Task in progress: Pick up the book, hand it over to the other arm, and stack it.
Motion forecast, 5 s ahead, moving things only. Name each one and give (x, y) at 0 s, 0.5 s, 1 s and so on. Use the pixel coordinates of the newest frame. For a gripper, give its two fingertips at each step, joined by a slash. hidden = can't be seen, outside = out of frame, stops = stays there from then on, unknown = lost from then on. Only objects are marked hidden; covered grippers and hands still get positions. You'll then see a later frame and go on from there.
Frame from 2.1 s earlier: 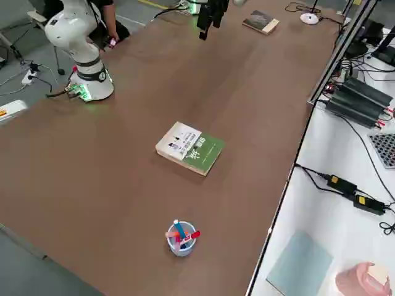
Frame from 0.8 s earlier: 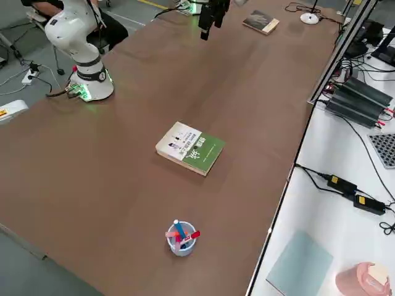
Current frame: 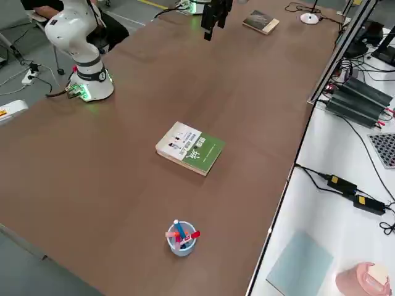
robot's left gripper: outside outside outside (273, 1)/(279, 3) (270, 6)/(276, 8) (269, 9)/(274, 11) (268, 11)/(274, 14) (268, 13)/(273, 17) stops

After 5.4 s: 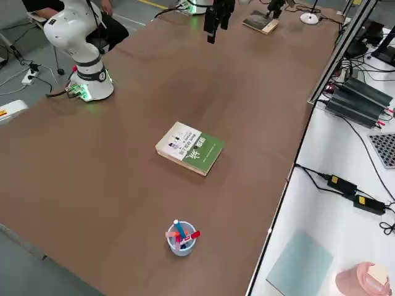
dark book with beige band: (260, 22) (260, 22) (260, 22) (260, 22) (260, 22) (261, 21) (264, 18) (267, 15) (268, 12) (268, 9) (268, 6)
robot's left gripper: (268, 15)/(272, 20) (267, 16)/(271, 21) (267, 16)/(271, 21) (268, 18)/(270, 21) (268, 19)/(269, 19) (268, 18)/(268, 19) (268, 16)/(269, 16) (273, 9)/(273, 10) (278, 4)/(278, 4) outside outside

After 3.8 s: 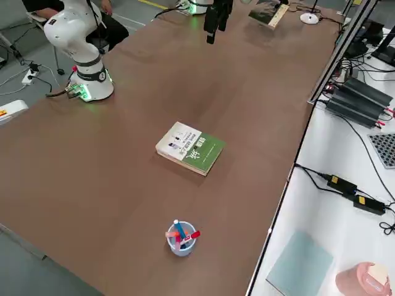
dark book with beige band: (268, 13) (268, 10) (268, 7) (267, 4) (261, 6) (255, 7) (251, 11) (246, 16) (242, 21) stops
robot's left gripper: (277, 6)/(277, 6) (279, 0)/(279, 1) outside outside outside outside outside outside (255, 7)/(255, 7) (257, 13)/(257, 14) (256, 12)/(256, 12)
robot's right gripper: (211, 42)/(221, 30) (212, 42)/(222, 30) (213, 42)/(223, 30) (213, 43)/(223, 31) (213, 43)/(223, 31) (214, 43)/(223, 31) (214, 43)/(223, 31) (216, 42)/(225, 30) (226, 46)/(234, 34) (233, 54)/(240, 40) (231, 59)/(239, 44)

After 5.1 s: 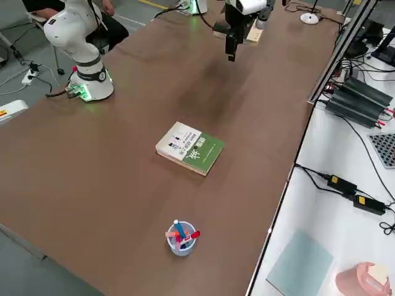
robot's right gripper: (232, 59)/(240, 43) (235, 56)/(245, 36) (232, 51)/(242, 28) (228, 53)/(237, 29) (229, 62)/(237, 37) (235, 61)/(243, 37) (238, 63)/(245, 41) (236, 64)/(244, 44) (236, 58)/(243, 39) (235, 55)/(242, 37) (233, 49)/(242, 31)

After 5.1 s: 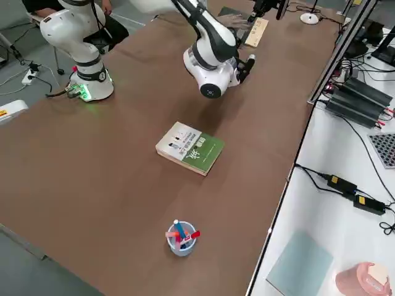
dark book with beige band: (239, 28) (239, 28) (239, 28) (239, 28) (240, 28) (241, 28) (241, 28) (242, 32) (242, 36) (233, 48) (221, 63)
robot's left gripper: (254, 18)/(254, 19) (254, 18)/(254, 19) (254, 18)/(254, 19) (254, 18)/(254, 19) (255, 18)/(255, 19) (256, 18)/(256, 18) (257, 17)/(257, 18) (258, 15)/(257, 20) (261, 8)/(257, 22) (266, 4)/(262, 20) (271, 1)/(270, 15)
robot's right gripper: (233, 49)/(241, 31) (230, 48)/(239, 31) (226, 45)/(235, 29) (223, 42)/(232, 25) (221, 39)/(230, 25) (224, 36)/(230, 22) (227, 31)/(229, 27) (228, 32)/(228, 29) (228, 37)/(229, 33) (220, 47)/(220, 44) (203, 64)/(204, 60)

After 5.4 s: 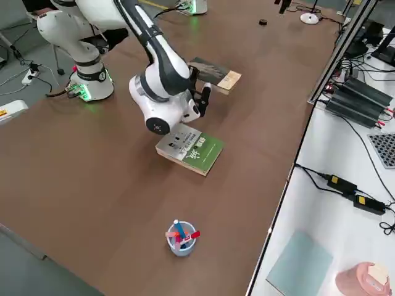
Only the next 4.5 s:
dark book with beige band: (212, 75) (208, 89) (204, 103) (198, 114) (194, 124) (198, 131) (198, 135) (196, 137) (194, 140) (192, 142)
robot's left gripper: (279, 0)/(282, 9) outside outside outside outside outside outside outside outside outside
robot's right gripper: (197, 74)/(198, 70) (192, 89)/(192, 85) (188, 101)/(188, 98) (183, 112)/(184, 108) (178, 122)/(179, 118) (182, 129)/(183, 126) (182, 132)/(183, 129) (181, 136)/(182, 133) (178, 139)/(179, 136) (177, 140)/(178, 137)

